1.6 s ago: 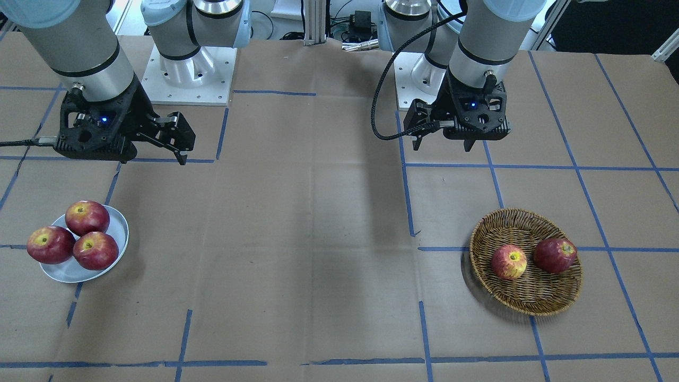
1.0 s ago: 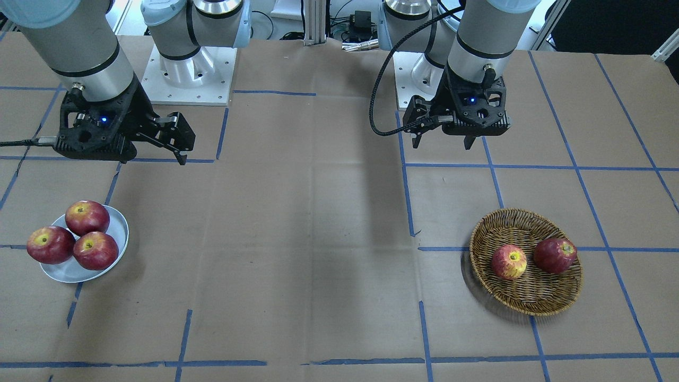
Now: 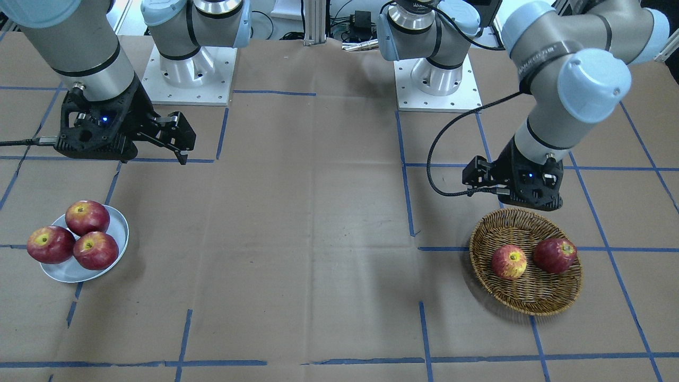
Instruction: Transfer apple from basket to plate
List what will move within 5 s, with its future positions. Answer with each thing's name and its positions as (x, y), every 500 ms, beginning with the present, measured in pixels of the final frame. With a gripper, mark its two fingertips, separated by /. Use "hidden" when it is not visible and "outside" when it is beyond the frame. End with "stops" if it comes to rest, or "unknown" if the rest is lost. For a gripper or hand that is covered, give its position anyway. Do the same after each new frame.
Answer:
red-yellow apple: (509, 262) (509, 262) (509, 262) (509, 262) (509, 262) (470, 255) (425, 246) (382, 240) (342, 248) (312, 254) (312, 254)
robot's left gripper: (514, 202)/(470, 194) (531, 258)/(490, 238) (527, 272)/(491, 249) (519, 272)/(485, 249) (515, 274)/(483, 252) (516, 272)/(493, 259) (479, 255)/(454, 246) (387, 246)/(362, 241) (330, 257)/(305, 253) (324, 261)/(300, 257) (325, 260)/(299, 255)

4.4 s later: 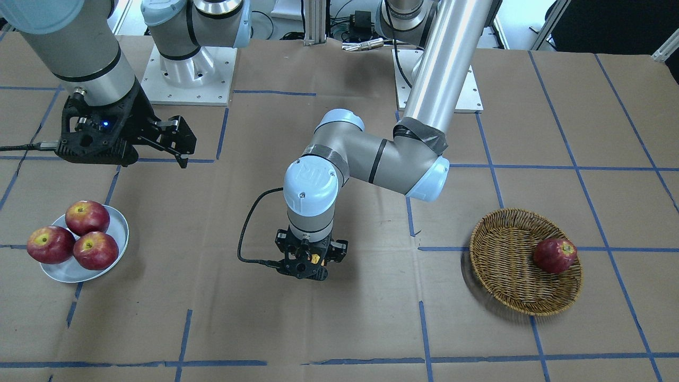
robot's left gripper: (324, 261)/(300, 257) (325, 260)/(299, 255) (330, 260)/(292, 253) (353, 246)/(310, 238) (461, 196)/(411, 187) (500, 157)/(448, 150) (489, 157)/(439, 149) (474, 158)/(425, 149) stops
robot's right gripper: (184, 164)/(131, 162) (184, 164)/(131, 162) (184, 164)/(131, 163) (184, 164)/(131, 163) (189, 167)/(136, 166) (272, 206)/(223, 205) (322, 243)/(279, 243) (337, 254)/(298, 255) (335, 257)/(297, 258) (326, 257)/(300, 257) (315, 260)/(292, 261)

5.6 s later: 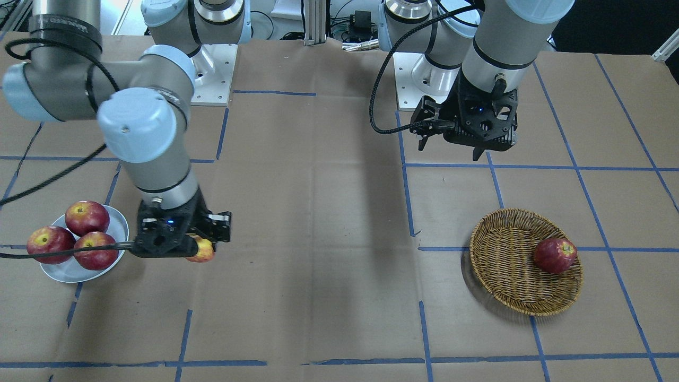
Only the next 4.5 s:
red-yellow apple: (197, 247) (140, 239) (82, 230) (56, 226) stops
robot's right gripper: (216, 247)/(189, 248) (108, 227)/(81, 231) (74, 224)/(48, 230) (80, 226)/(54, 232) (82, 222)/(37, 231) (72, 219)/(19, 230) (121, 181)/(65, 187) (170, 149)/(116, 151) (185, 145)/(132, 145) (183, 147)/(129, 146)

